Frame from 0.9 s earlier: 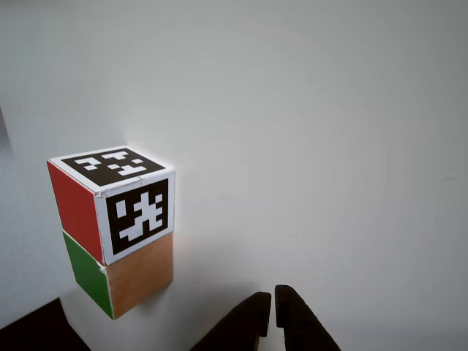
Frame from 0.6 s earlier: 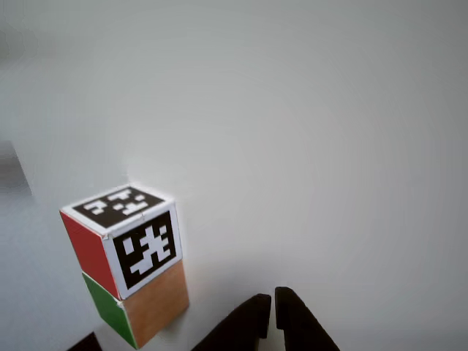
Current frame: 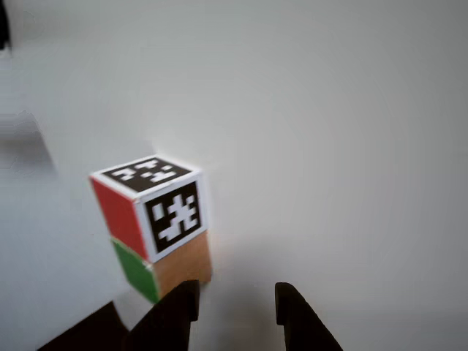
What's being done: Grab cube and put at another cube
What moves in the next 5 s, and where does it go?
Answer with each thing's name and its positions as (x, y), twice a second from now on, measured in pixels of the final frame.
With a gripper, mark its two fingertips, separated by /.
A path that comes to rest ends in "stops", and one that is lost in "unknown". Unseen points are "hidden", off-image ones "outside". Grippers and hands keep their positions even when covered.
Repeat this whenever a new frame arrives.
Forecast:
wooden cube with green face: (162, 257) (237, 211) (211, 190) (158, 196) (161, 275) (175, 328) (186, 347) (195, 337) (202, 324) stops
black robot gripper: (194, 281)/(282, 283) (123, 283)/(282, 282) (76, 293)/(282, 282) (49, 300)/(282, 281) (44, 301)/(282, 281) (50, 300)/(282, 282) (70, 294)/(282, 281) (102, 288)/(283, 281) (125, 283)/(284, 282) stops

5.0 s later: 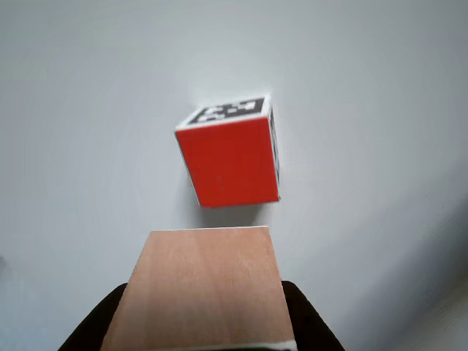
wooden cube with green face: (202, 323) (202, 323) (202, 323) (202, 323) (181, 320) (206, 208) (251, 149) (191, 165) (81, 195) (13, 208) (4, 212)
black robot gripper: (127, 283)/(284, 282) (127, 283)/(284, 282) (127, 283)/(284, 282) (127, 283)/(284, 282) (63, 296)/(283, 280) (38, 302)/(282, 280) (142, 283)/(282, 281) (224, 287)/(281, 284) (265, 293)/(281, 286) stops

